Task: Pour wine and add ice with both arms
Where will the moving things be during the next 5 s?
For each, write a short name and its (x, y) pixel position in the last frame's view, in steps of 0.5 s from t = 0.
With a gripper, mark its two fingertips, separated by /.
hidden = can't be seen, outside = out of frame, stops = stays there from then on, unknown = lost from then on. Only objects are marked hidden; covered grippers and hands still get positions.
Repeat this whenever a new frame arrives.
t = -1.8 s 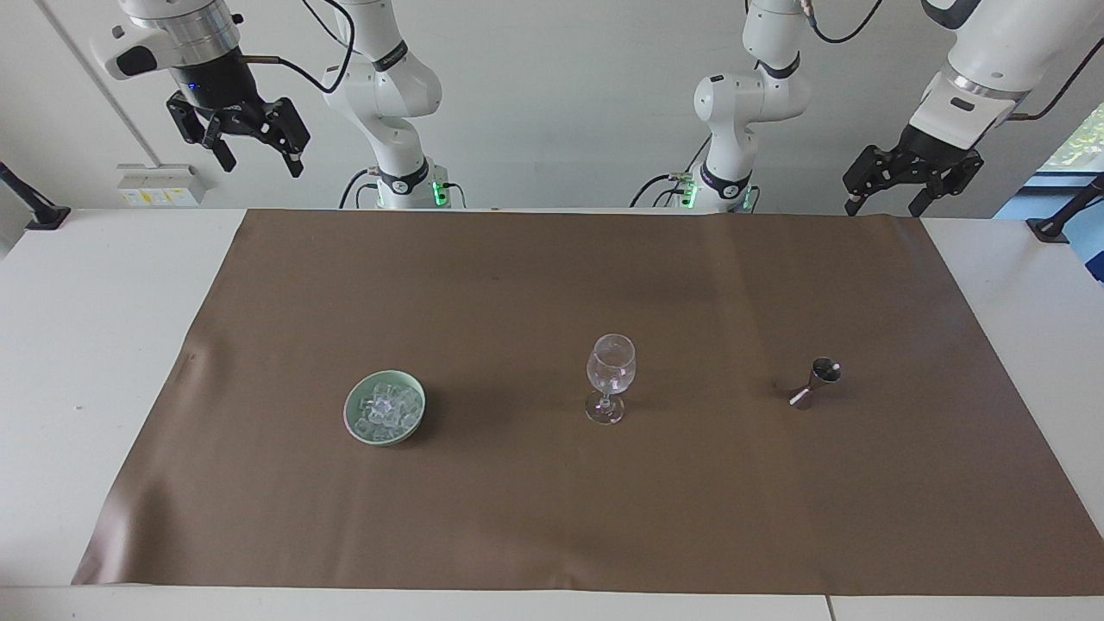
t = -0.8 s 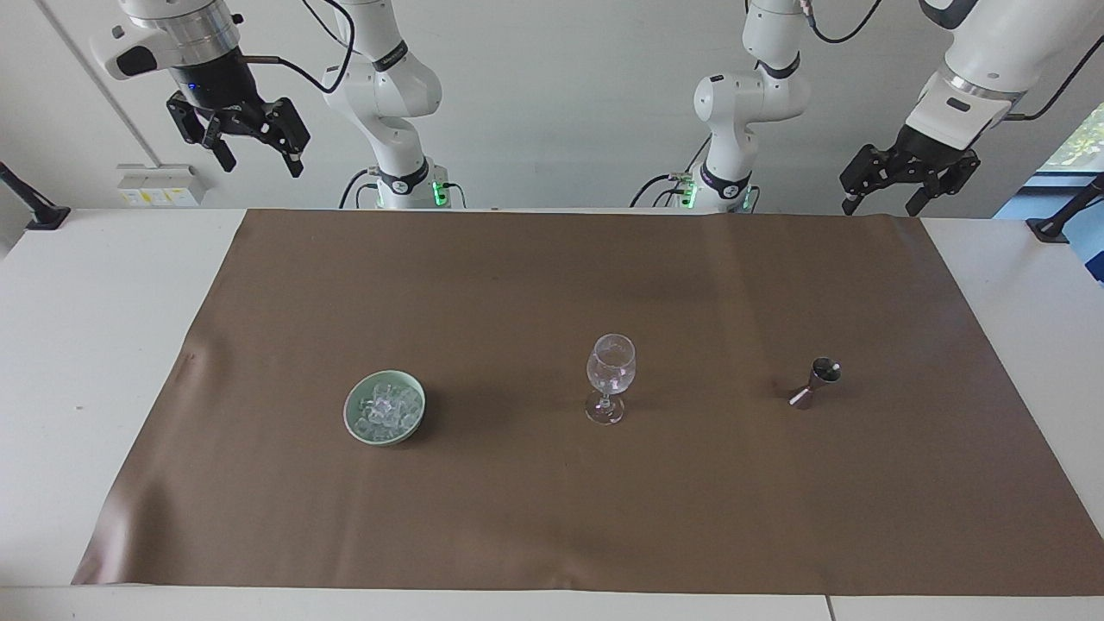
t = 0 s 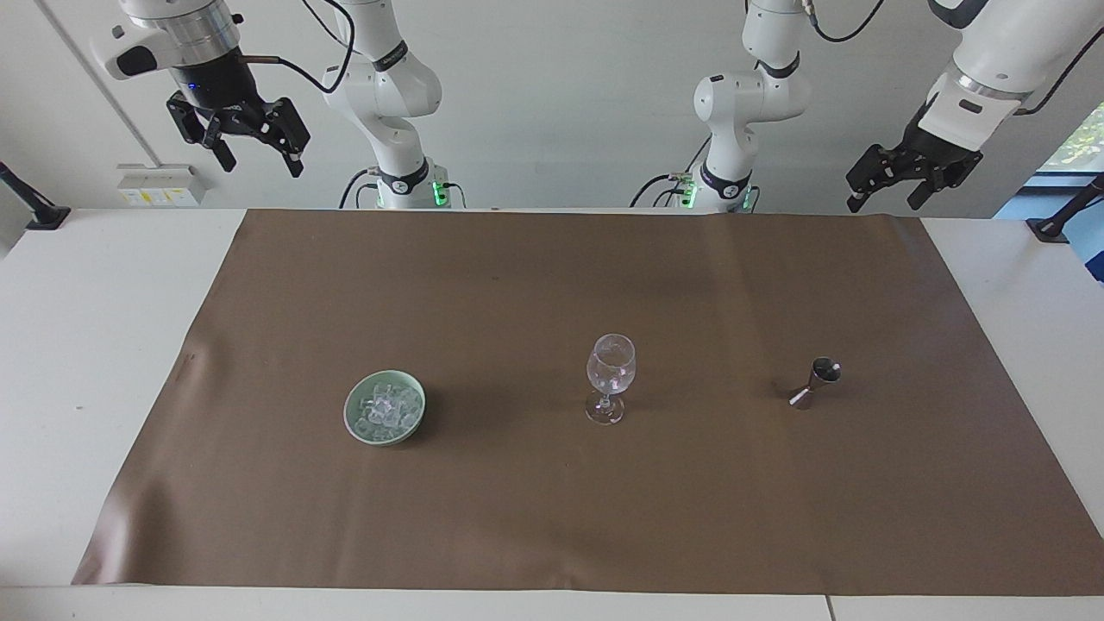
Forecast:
robot's left gripper: (875, 208)/(927, 202) (895, 218)/(939, 210) (904, 246)/(935, 235) (902, 274)/(916, 253) (898, 288)/(895, 257) (887, 295)/(878, 260) (883, 307)/(870, 269) (876, 332)/(859, 291) (865, 343)/(846, 301) (860, 366)/(838, 323) (848, 381)/(824, 338)

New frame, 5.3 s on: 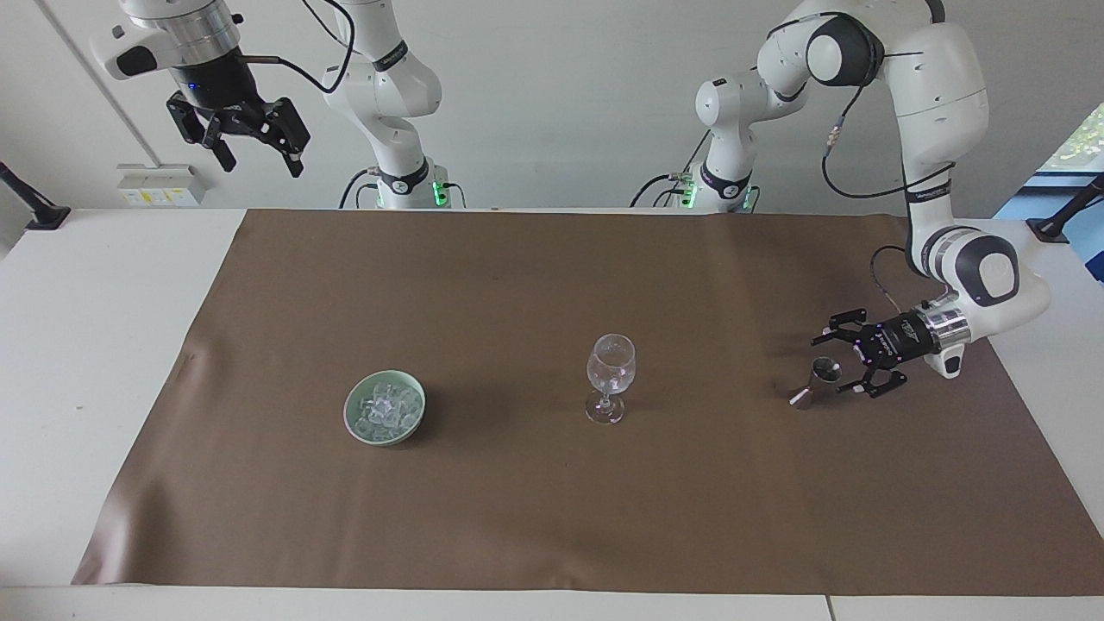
metal jigger: (814, 383) (814, 383) (814, 383) (814, 383) (814, 382) (813, 380) (809, 378) (802, 377) (792, 368) (774, 352) (748, 338)
robot's left gripper: (840, 389)/(816, 346) (836, 395)/(811, 353) (828, 402)/(802, 360) (821, 402)/(799, 366) (816, 398)/(800, 372) (811, 393)/(802, 378) (808, 391)/(802, 381) (796, 391)/(790, 380) (793, 386)/(786, 375) (775, 366)/(769, 354) (744, 353)/(739, 341)

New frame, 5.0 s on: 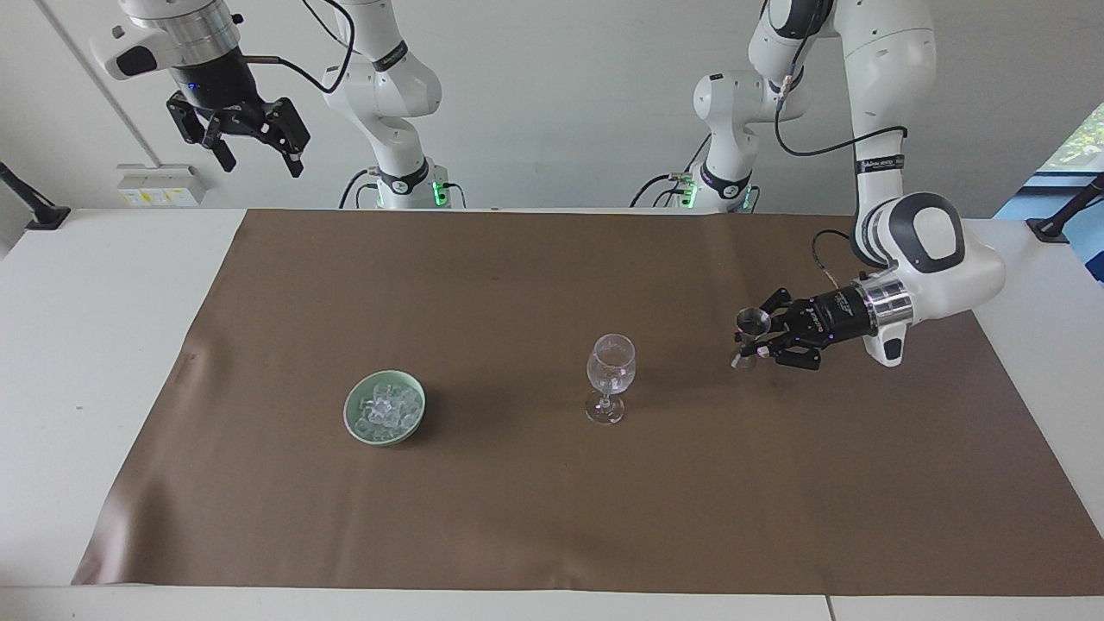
metal jigger: (747, 338) (714, 335) (683, 335) (666, 338) (664, 342) (656, 347) stops
robot's left gripper: (743, 352)/(738, 341) (706, 349)/(701, 337) (681, 349)/(676, 338) (664, 356)/(659, 345) (660, 362)/(654, 352) (655, 364)/(649, 354) (656, 366)/(650, 356) (652, 366)/(647, 357) (653, 367)/(649, 358) stops

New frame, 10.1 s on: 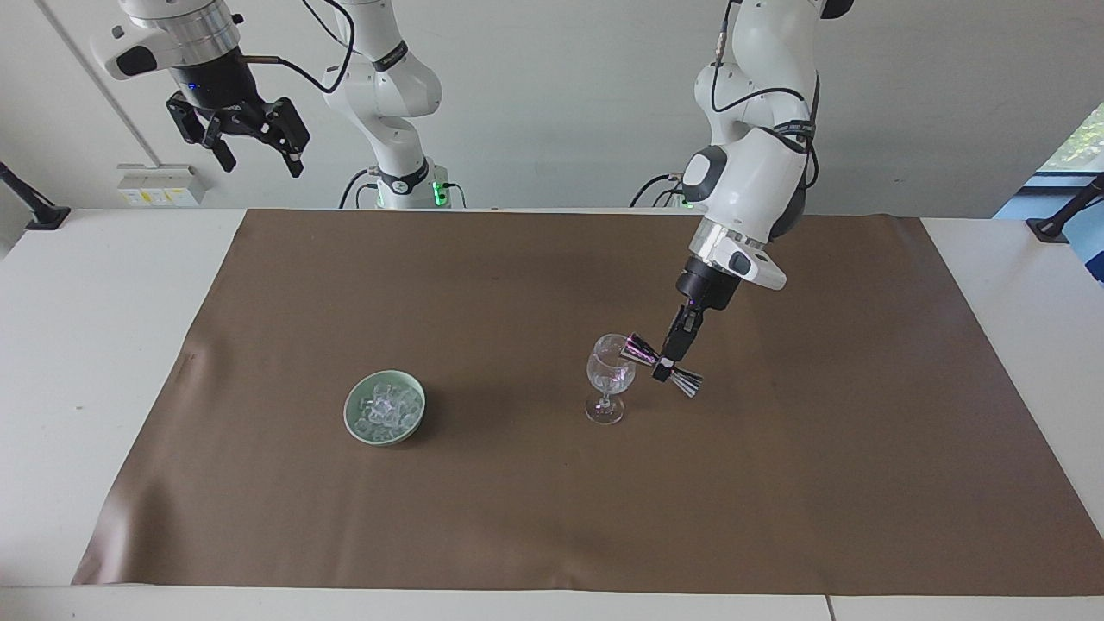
metal jigger: (661, 366) (661, 364) (661, 364) (661, 364) (661, 364) (661, 364) (661, 364) (661, 364) (661, 364) (664, 362) (696, 336)
robot's left gripper: (660, 378)/(661, 374) (659, 378)/(661, 374) (659, 378)/(661, 374) (659, 378)/(662, 375) (659, 378)/(661, 375) (659, 378)/(662, 375) (659, 378)/(662, 375) (659, 378)/(662, 375) (659, 378)/(662, 375) (669, 371)/(671, 366) (697, 346)/(696, 339)

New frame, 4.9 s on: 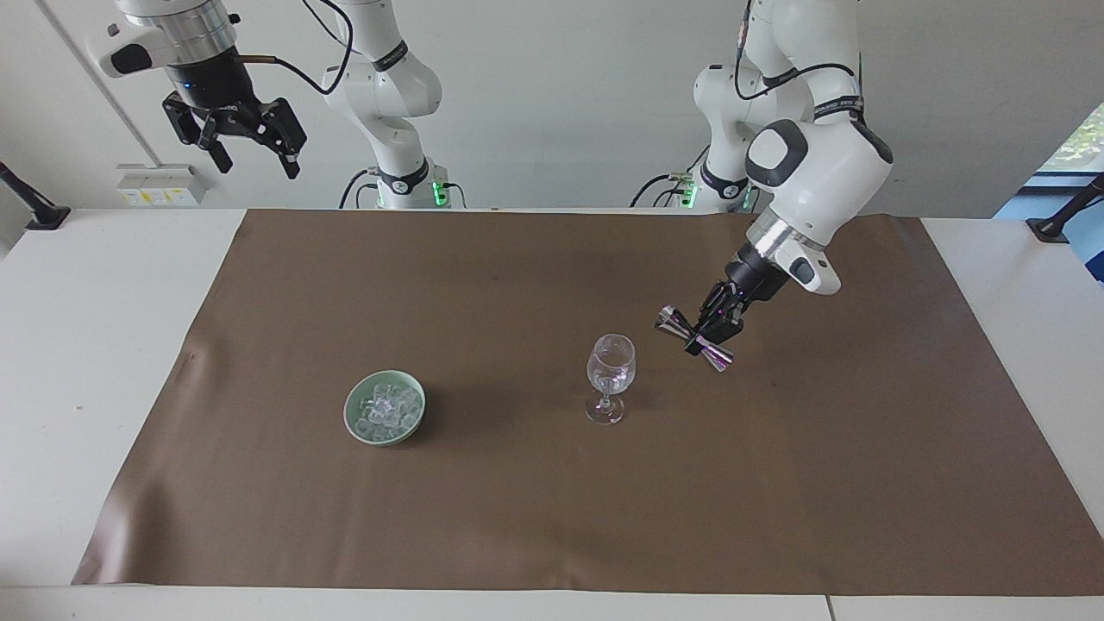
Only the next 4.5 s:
metal jigger: (693, 338) (712, 319) (726, 329) (747, 341) (772, 355) (807, 366) (810, 367) (808, 370) stops
robot's left gripper: (695, 349)/(695, 341) (712, 335)/(710, 326) (729, 350)/(726, 339) (742, 357)/(739, 346) (766, 368)/(763, 356) (802, 379)/(797, 368) (806, 382)/(802, 371) (803, 382)/(799, 371) (798, 384)/(794, 373) (795, 385)/(791, 375)
robot's right gripper: (229, 170)/(291, 176) (235, 190)/(297, 195) (252, 228)/(311, 233) (289, 289)/(345, 292) (301, 337)/(354, 341) (315, 354)/(367, 359) (330, 387)/(380, 394) (337, 392)/(385, 401) (343, 406)/(390, 415) (360, 406)/(398, 418)

